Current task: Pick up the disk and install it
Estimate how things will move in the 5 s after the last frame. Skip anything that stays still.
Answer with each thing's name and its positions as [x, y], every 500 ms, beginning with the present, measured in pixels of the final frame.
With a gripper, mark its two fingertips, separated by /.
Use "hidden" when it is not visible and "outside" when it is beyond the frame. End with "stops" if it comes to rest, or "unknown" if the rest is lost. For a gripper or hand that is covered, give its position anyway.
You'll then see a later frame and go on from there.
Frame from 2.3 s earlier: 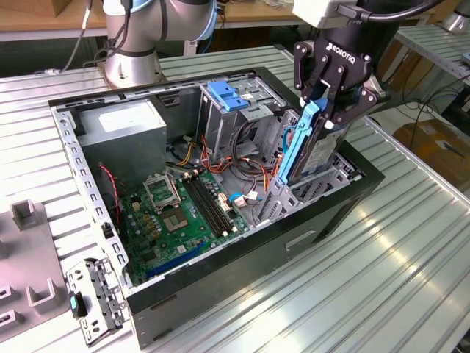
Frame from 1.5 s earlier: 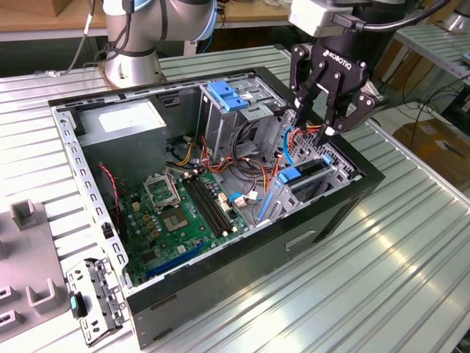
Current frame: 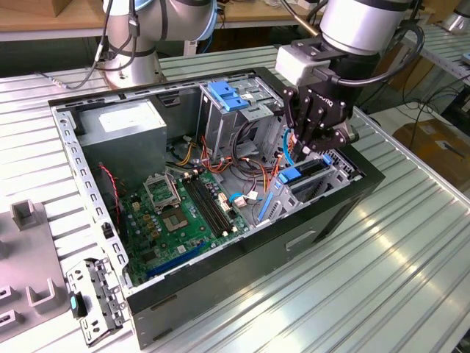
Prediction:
gripper: [300, 157]/[300, 157] [300, 157]/[300, 158] [300, 157]/[300, 158] [302, 157]/[302, 157] [309, 154]/[309, 154] [310, 152]/[310, 153] [313, 147]/[313, 147] [314, 143]/[315, 143] [320, 139]/[320, 139] [322, 137]/[322, 137] [326, 134]/[326, 134]

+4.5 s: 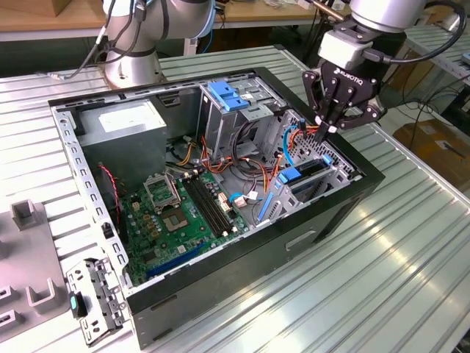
gripper: [322, 137]/[322, 137] [326, 134]/[326, 134] [331, 129]/[331, 129] [332, 127]/[332, 127] [334, 125]/[334, 125] [337, 120]/[337, 120] [334, 119]/[340, 122] [330, 120]/[342, 123] [328, 119]/[343, 124] [326, 120]/[342, 124] [325, 122]/[340, 125]

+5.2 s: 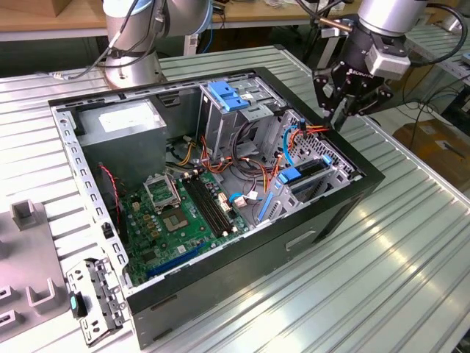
gripper: [325, 123]/[339, 126] [331, 123]/[335, 123] [332, 122]/[335, 123] [329, 123]/[333, 123] [326, 124]/[330, 125] [323, 125]/[326, 126] [322, 126]/[325, 127] stops

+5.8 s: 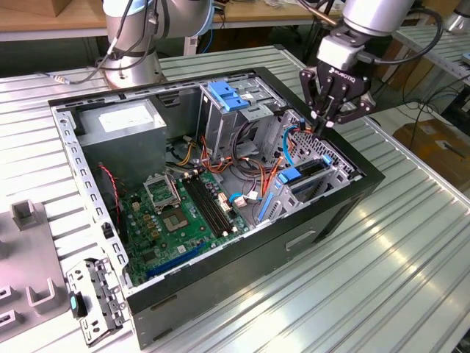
multicoloured power cable with black connector: [300, 131] [299, 131] [298, 133] [297, 134] [298, 135] [299, 140] [299, 142] [298, 143] stops
gripper: [317, 130]/[321, 131] [317, 130]/[320, 132] [314, 131]/[317, 133] [313, 133]/[316, 135] [314, 136]/[317, 138] [314, 141]/[317, 143] [318, 147]/[320, 150] [317, 148]/[320, 151] [316, 149]/[318, 151] stops

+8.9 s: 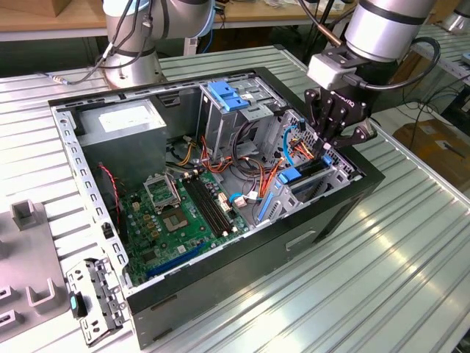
gripper: [319, 152]/[320, 152] [319, 152]/[320, 152] [319, 152]/[319, 152] [313, 155]/[313, 155] [308, 157]/[309, 157] [308, 157]/[308, 157] [308, 157]/[308, 157] [308, 157]/[308, 157] [309, 154]/[310, 155] [314, 147]/[314, 147] [318, 139]/[318, 139]

